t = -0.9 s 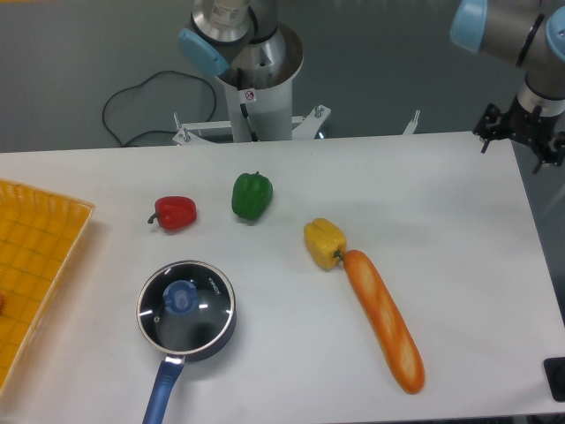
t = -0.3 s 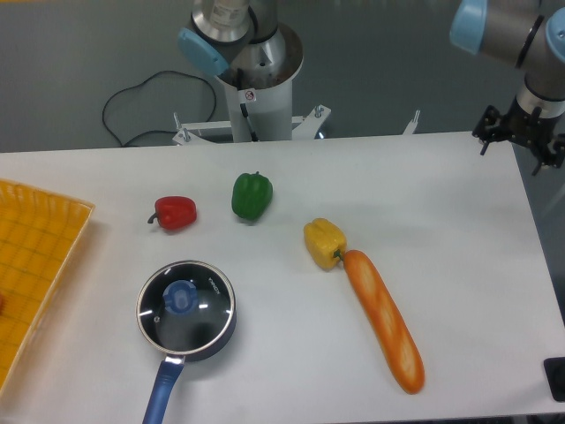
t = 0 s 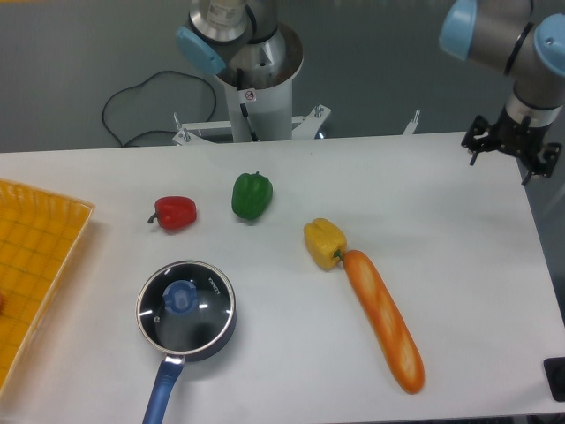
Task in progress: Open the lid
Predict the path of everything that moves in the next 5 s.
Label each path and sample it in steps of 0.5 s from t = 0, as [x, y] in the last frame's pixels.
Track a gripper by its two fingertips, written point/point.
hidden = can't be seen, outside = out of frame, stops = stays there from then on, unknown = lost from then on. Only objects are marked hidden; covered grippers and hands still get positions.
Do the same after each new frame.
gripper: [522, 180]/[473, 163] [501, 183]/[452, 166] [439, 203]/[392, 186] [396, 231]/[353, 208] [376, 240]/[335, 215] [329, 254]/[291, 226] [270, 268]/[238, 235] [237, 274]/[203, 242] [229, 290]/[197, 257] [225, 312]/[192, 279] [194, 308]/[165, 273]

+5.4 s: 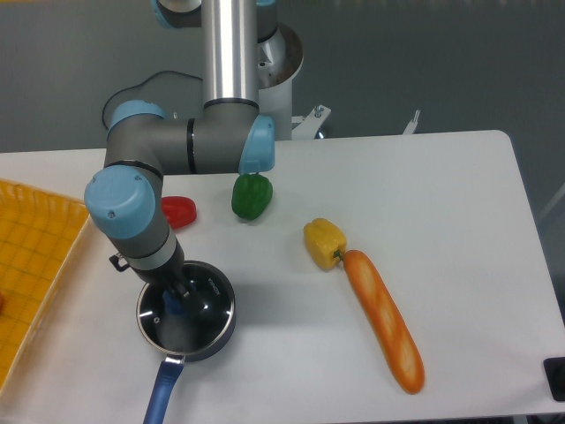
glass pot lid with blue knob: [186, 307] [186, 307] [186, 307] [186, 307] [186, 307] [186, 307] [185, 306] [185, 304] [200, 297] [240, 287] [286, 279]
gripper: [193, 308]/[164, 272] [197, 312]/[169, 276] [200, 315]/[172, 279] [199, 314]/[171, 278] [197, 315]/[170, 279] [196, 315]/[171, 282] [193, 311]/[175, 287] [191, 308]/[177, 289] [204, 299]/[189, 281] [248, 287]/[231, 270] [305, 278]/[286, 261]

